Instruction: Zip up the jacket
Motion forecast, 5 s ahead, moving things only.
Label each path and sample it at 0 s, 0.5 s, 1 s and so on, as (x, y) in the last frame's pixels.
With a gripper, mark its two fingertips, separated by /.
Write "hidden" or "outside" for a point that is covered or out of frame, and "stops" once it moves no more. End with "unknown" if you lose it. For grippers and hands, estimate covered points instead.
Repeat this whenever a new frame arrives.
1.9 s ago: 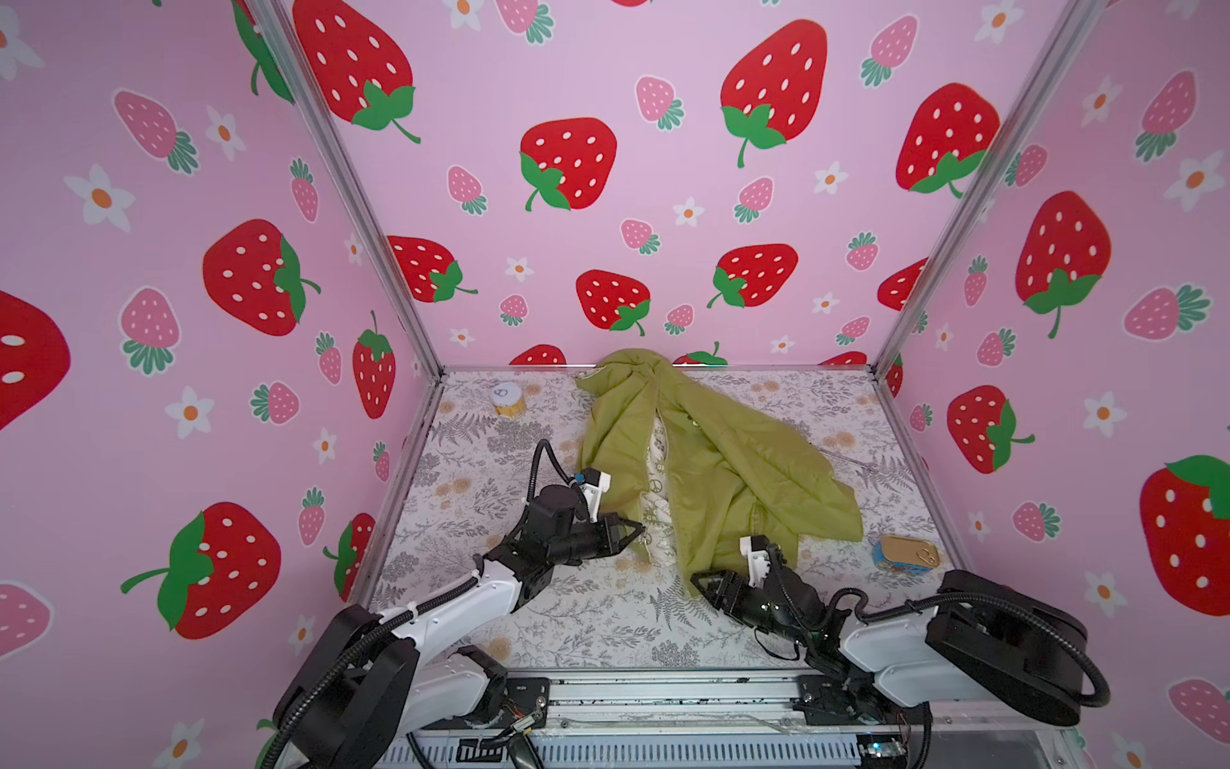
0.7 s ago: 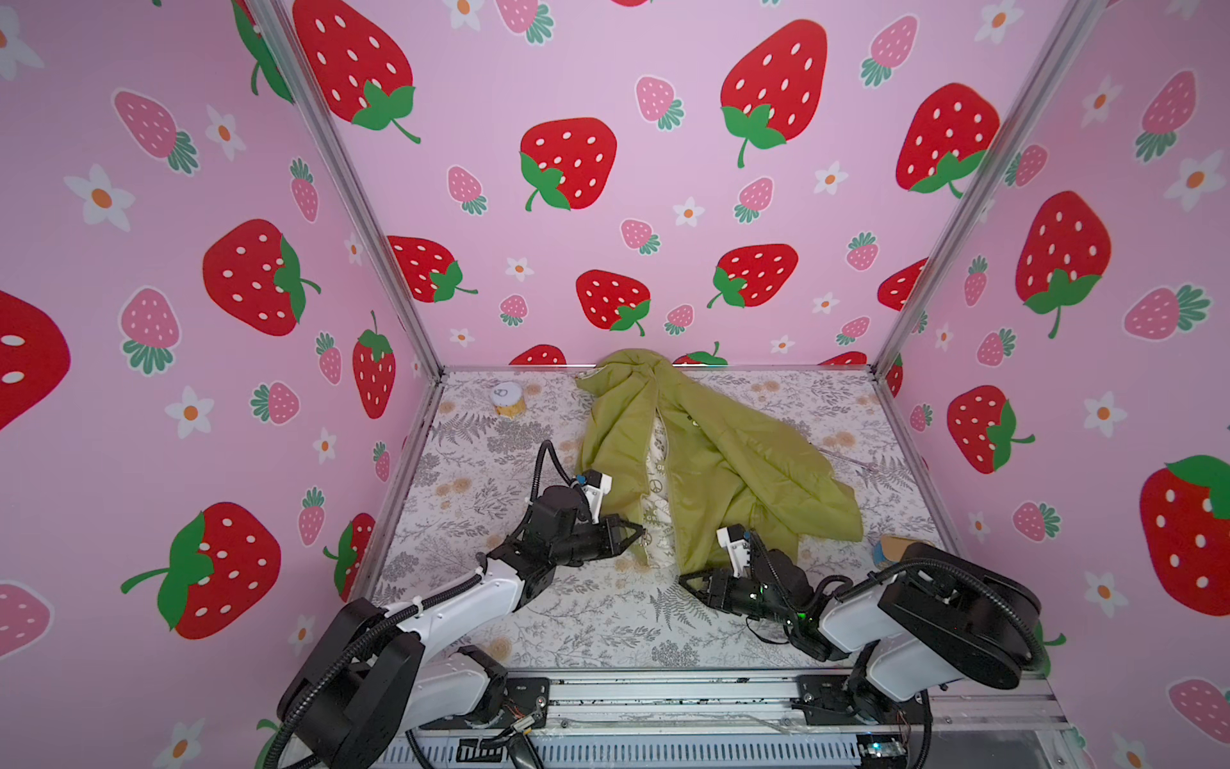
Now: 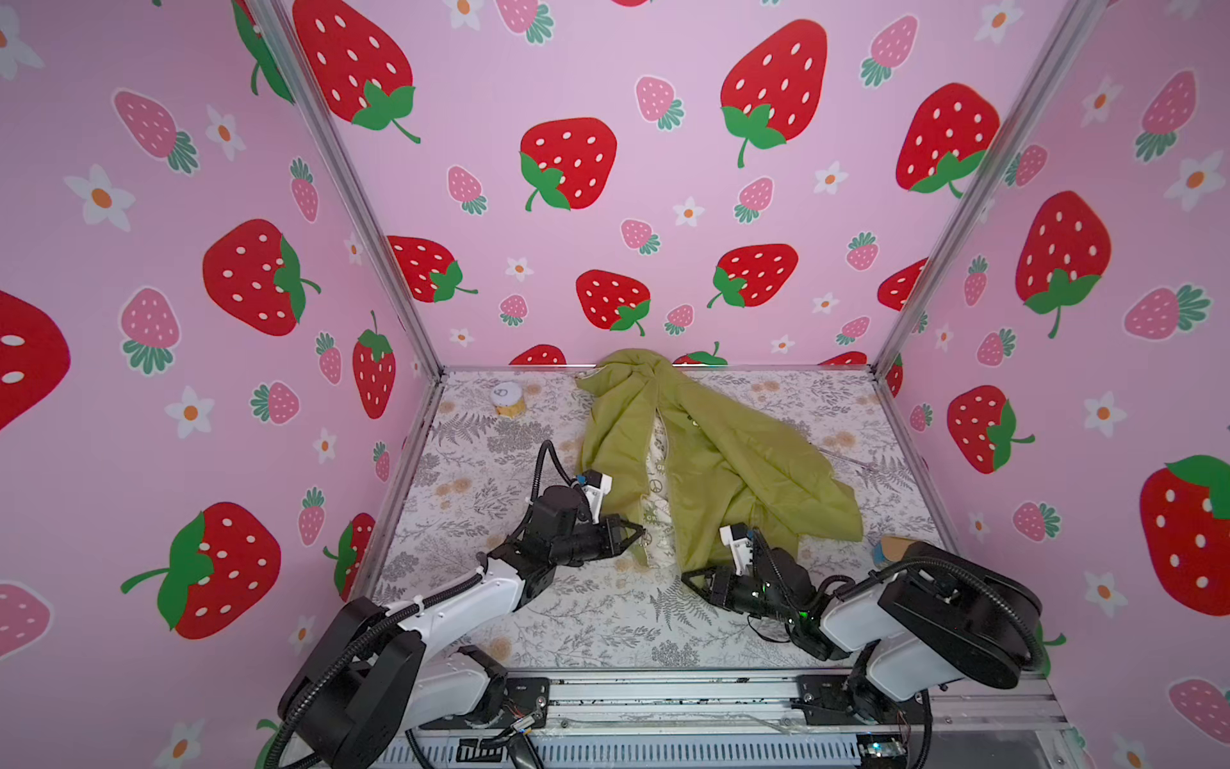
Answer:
robot's left gripper: (642, 530)/(642, 530) (642, 530)/(643, 530) (661, 507)/(661, 507) (679, 474)/(679, 474) stops
robot's right gripper: (683, 578)/(687, 581) (682, 571)/(682, 571) (677, 504)/(677, 504) (693, 466)/(693, 466) (699, 456)/(699, 456) (690, 458)/(690, 458) (692, 454)/(692, 454) stops

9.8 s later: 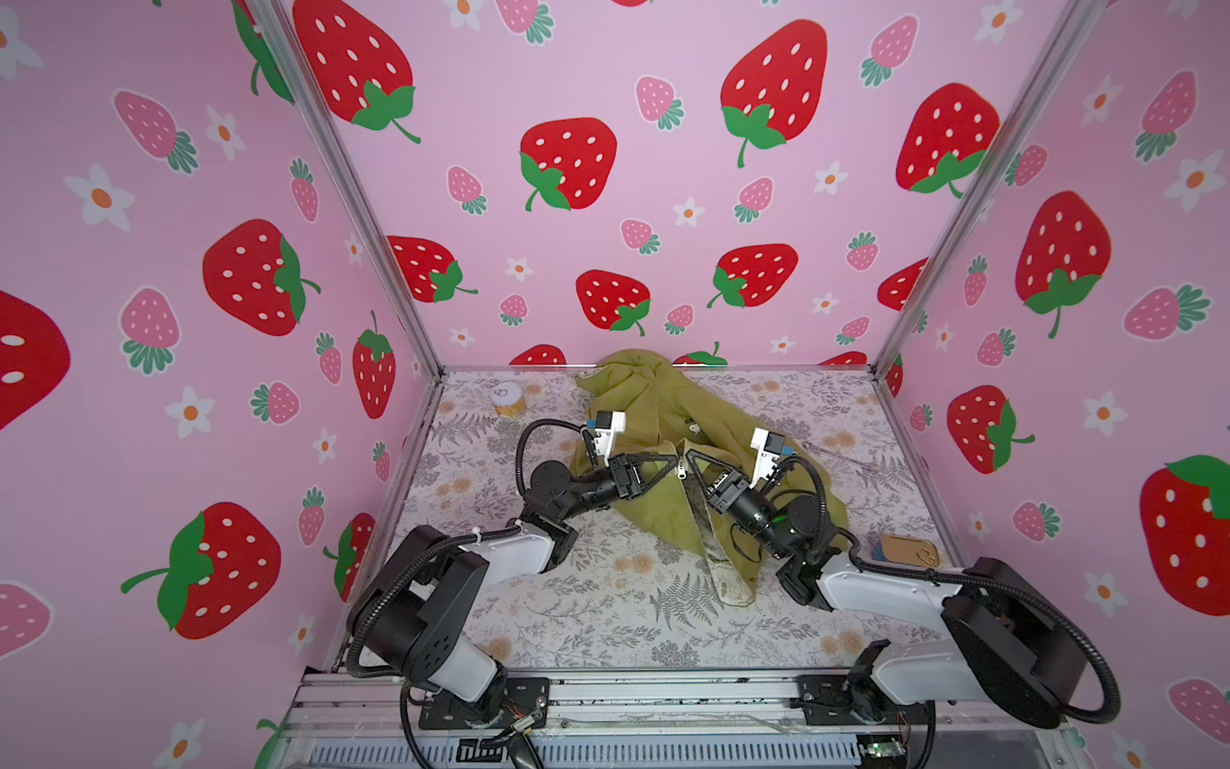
robot's left gripper: (676, 460)/(676, 460) (678, 465)/(678, 465) (676, 471)/(676, 471) (663, 462)/(663, 462) (657, 482)/(657, 482) (637, 504)/(637, 503) (626, 515)/(627, 515) stops
robot's right gripper: (687, 455)/(688, 455) (689, 467)/(689, 467) (687, 475)/(687, 475) (696, 506)/(705, 507) (704, 493)/(728, 488) (652, 500)/(679, 483) (632, 521)/(656, 495) (623, 541)/(646, 510) (625, 531)/(645, 507) (625, 527)/(635, 514) (628, 521)/(634, 513)

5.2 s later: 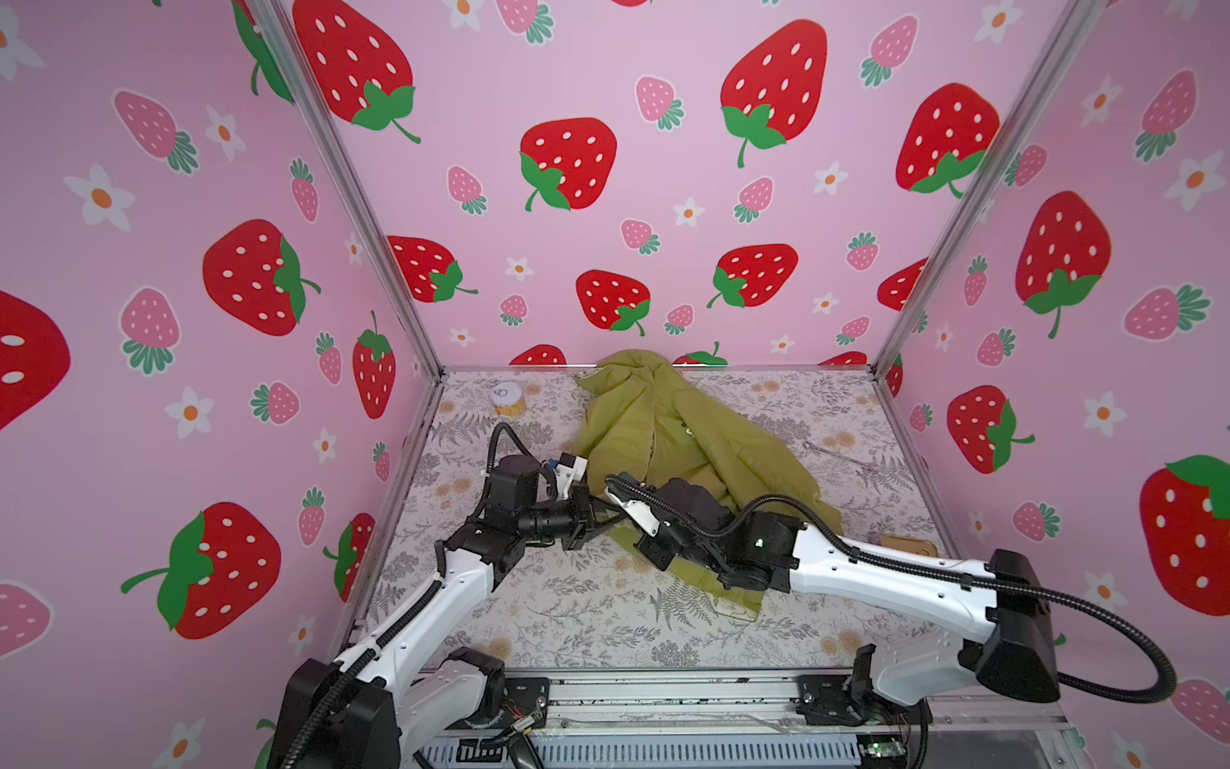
olive green jacket: (700, 479) (700, 479) (698, 479) (696, 481) (696, 481) (696, 481) (693, 481) (690, 481) (686, 481) (669, 486) (652, 490)
robot's left gripper: (626, 514)/(627, 513) (627, 513)/(627, 512) (621, 521)/(629, 509) (616, 538)/(624, 528) (628, 540)/(639, 535) (636, 528)/(640, 526) (634, 529)/(635, 528) (625, 532)/(632, 527) (630, 520)/(632, 518) (604, 513)/(604, 513) (584, 498)/(585, 497)
robot's right gripper: (630, 517)/(632, 515) (631, 514)/(631, 514) (634, 512)/(634, 512) (636, 508)/(636, 508) (630, 507)/(630, 507) (631, 508)/(631, 508) (635, 504)/(635, 504) (641, 499)/(641, 499) (638, 502)/(638, 502) (725, 454)/(759, 453) (747, 518)/(774, 524)

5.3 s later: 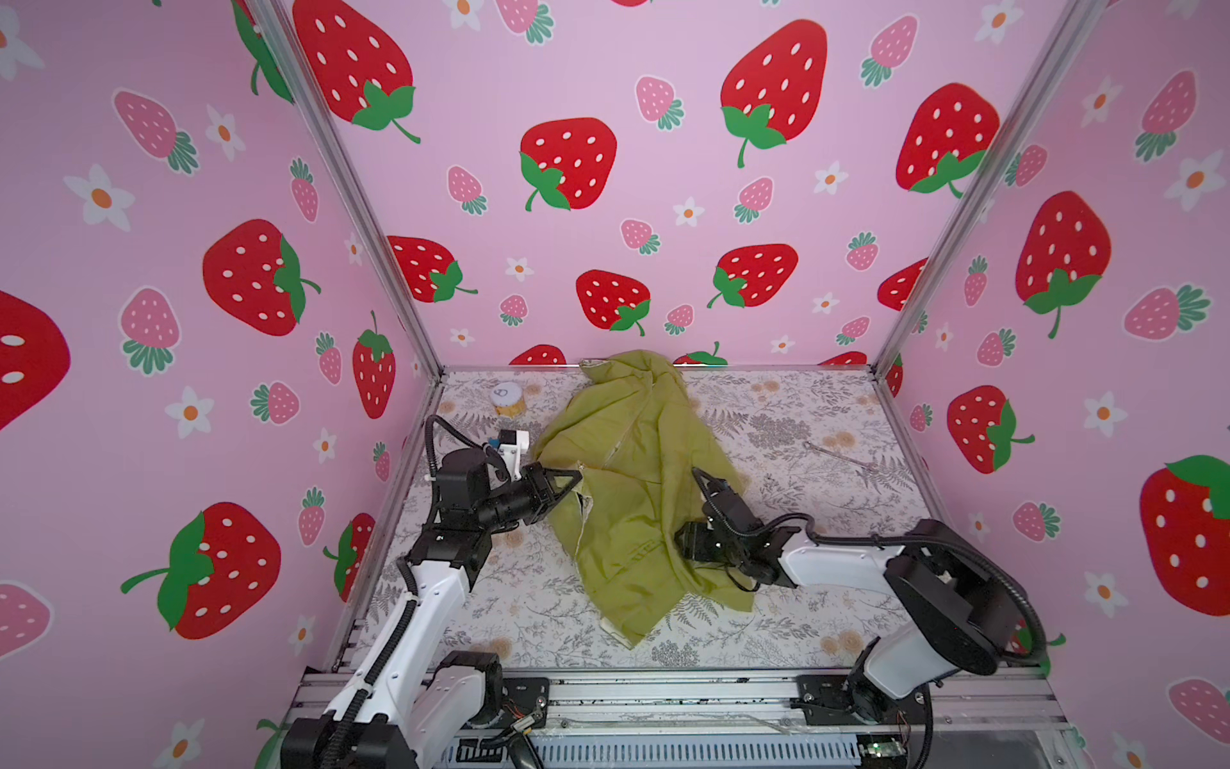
olive green jacket: (642, 492) (602, 483) (602, 481) (602, 481) (620, 480) (663, 479) (665, 484) stops
robot's left gripper: (579, 476)/(580, 475) (578, 480)/(579, 480) (577, 514)/(577, 513) (576, 522)/(577, 522) (576, 526)/(577, 526) (579, 503)/(579, 502) (583, 491)/(583, 490) (587, 500)/(588, 500) (585, 534)/(585, 533) stops
robot's right gripper: (675, 537)/(699, 540) (611, 503)/(638, 507) (654, 407)/(688, 417) (640, 393)/(669, 404) (667, 402)/(667, 402) (774, 414)/(774, 414) (766, 411)/(799, 425) (669, 471)/(694, 469) (592, 506)/(611, 503) (583, 518)/(597, 515) (578, 520)/(594, 517)

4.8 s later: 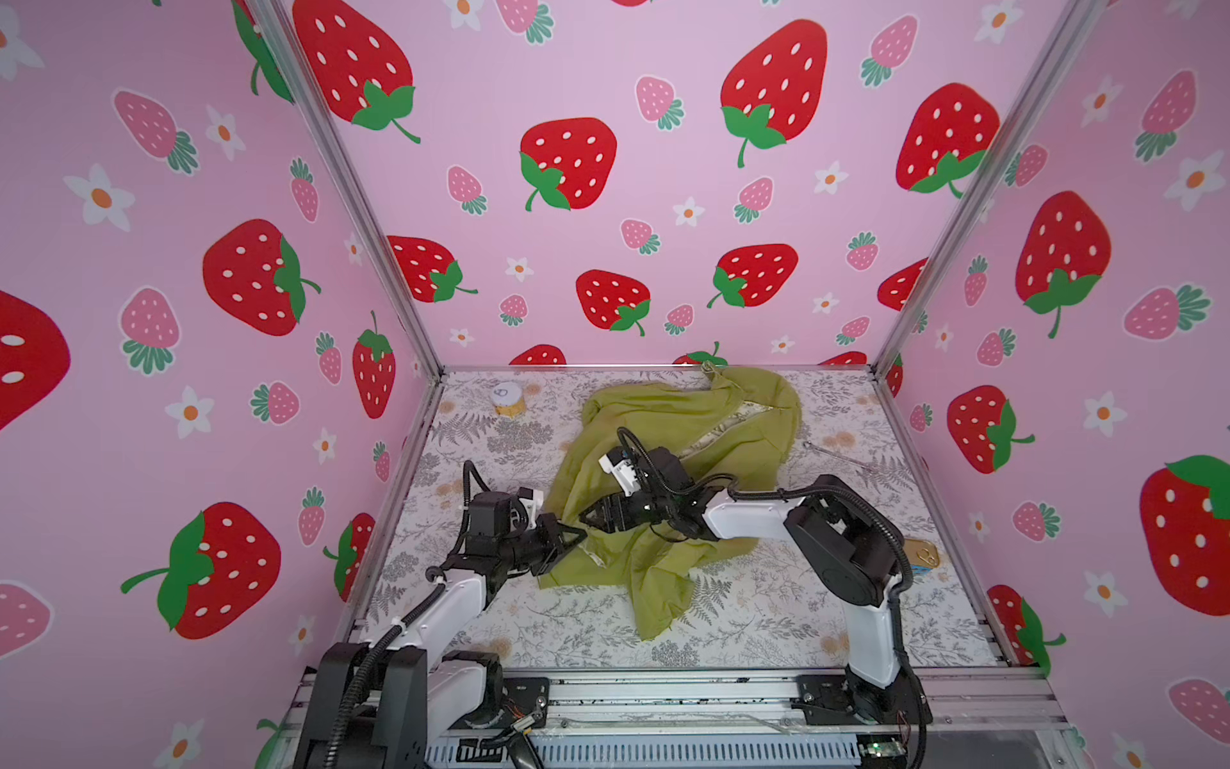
robot's left gripper: (585, 535)/(585, 534) (585, 535)/(586, 535) (585, 536)/(586, 535) (586, 538)/(593, 528) (598, 535)/(602, 530) (600, 529)/(601, 528) (602, 553)/(615, 542) (599, 548)/(610, 540) (605, 529)/(608, 527) (624, 518)/(626, 517) (636, 518)/(638, 517)
robot's right gripper: (578, 518)/(594, 515) (580, 524)/(591, 521) (585, 523)/(593, 522) (598, 520)/(606, 521) (606, 512)/(613, 513) (614, 513)/(622, 513) (619, 513)/(628, 513) (624, 521)/(633, 521) (627, 516)/(637, 515) (631, 509)/(639, 510) (632, 498)/(639, 501)

